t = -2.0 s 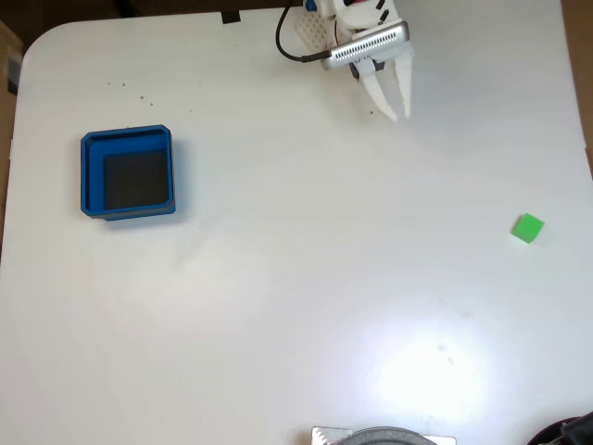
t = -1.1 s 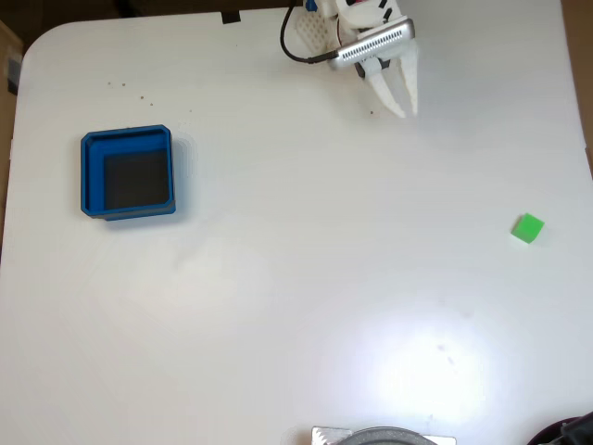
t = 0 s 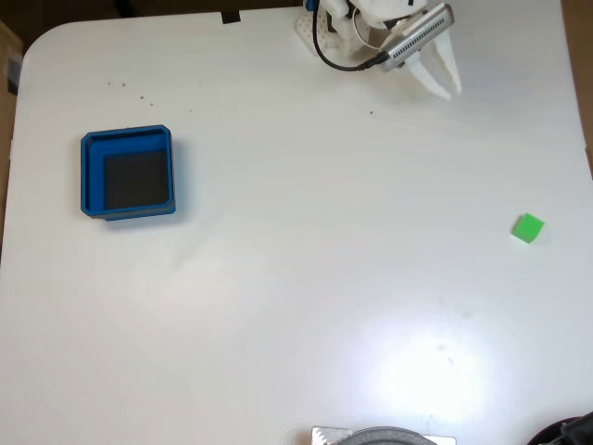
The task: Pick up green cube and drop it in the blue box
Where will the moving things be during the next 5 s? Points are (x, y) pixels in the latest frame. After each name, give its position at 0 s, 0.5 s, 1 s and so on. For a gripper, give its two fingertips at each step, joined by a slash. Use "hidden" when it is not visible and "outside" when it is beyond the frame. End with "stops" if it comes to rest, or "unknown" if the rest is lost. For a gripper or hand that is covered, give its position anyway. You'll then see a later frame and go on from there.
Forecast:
gripper: (459, 91)/(458, 92) (487, 93)/(486, 94) (524, 101)/(522, 102) (528, 124)/(527, 125) (544, 151)/(543, 152) (552, 170)/(551, 172) (555, 185)/(554, 187) (558, 188)/(555, 192) stops

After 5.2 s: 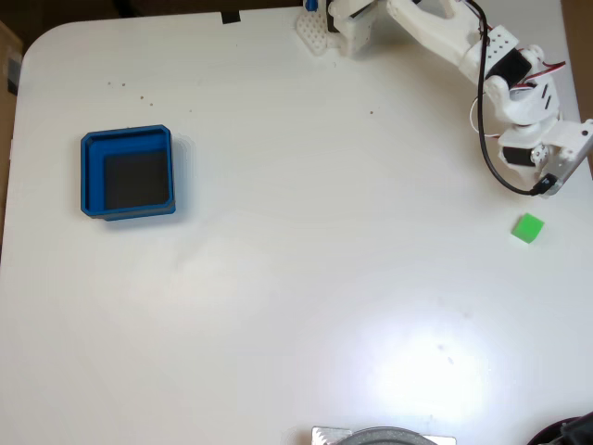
gripper: (558, 188)/(555, 193) (558, 189)/(554, 195) (558, 189)/(549, 204) (558, 189)/(547, 208) (558, 189)/(547, 208) (558, 190)/(547, 209) (556, 204)/(545, 223) (549, 215)/(537, 234) (540, 219)/(528, 238) stops

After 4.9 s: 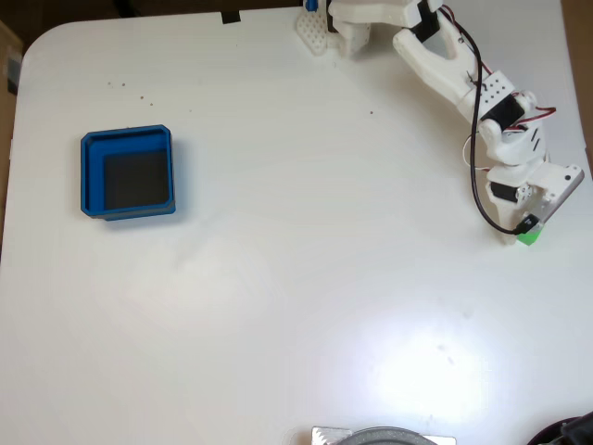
green cube: (528, 230) (528, 230) (528, 230) (528, 230) (528, 230) (528, 230) (528, 230) (530, 229) (541, 225) (549, 212) (541, 189)
gripper: (538, 220)/(526, 239) (538, 219)/(527, 238) (539, 218)/(530, 237) (532, 219)/(523, 238) (532, 219)/(523, 238) (532, 219)/(523, 238) (532, 219)/(523, 238) (532, 219)/(528, 226) (532, 219)/(528, 226) (560, 210)/(556, 218) (547, 179)/(543, 187)

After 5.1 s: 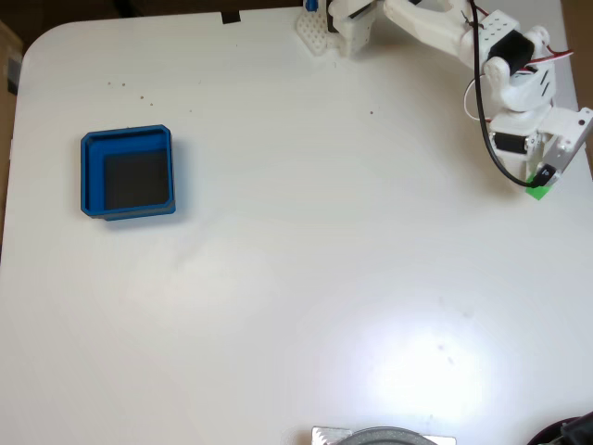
green cube: (539, 184) (541, 178) (541, 178) (534, 182) (473, 200) (352, 220) (258, 205) (188, 184) (146, 161) (121, 153) (115, 166)
gripper: (540, 175)/(536, 183) (541, 168)/(537, 176) (541, 168)/(537, 176) (541, 168)/(537, 176) (472, 192)/(465, 199) (363, 221)/(353, 225) (258, 210)/(247, 210) (200, 185)/(189, 182) (152, 167)/(142, 162) (143, 159)/(133, 154) (125, 173)/(116, 167)

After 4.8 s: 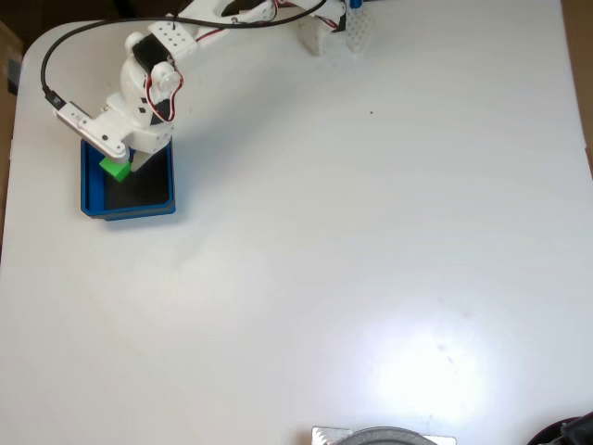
gripper: (126, 173)/(117, 167) (125, 172)/(116, 166) (125, 172)/(116, 166) (125, 172)/(116, 166) (125, 172)/(110, 163) (124, 172)/(103, 158) (114, 163)/(91, 147) (131, 118)/(118, 108) (173, 68)/(170, 65) (211, 48)/(208, 46) (228, 53)/(225, 50)

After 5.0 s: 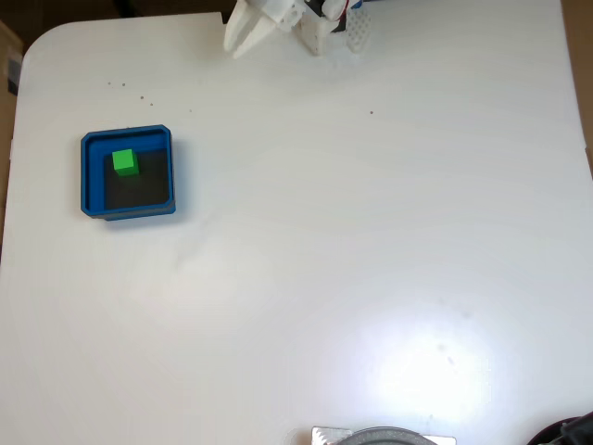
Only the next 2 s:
gripper: (228, 53)/(225, 50) (212, 79)/(209, 76) (247, 107)/(244, 105) (337, 130)/(333, 130) (374, 127)/(371, 127)

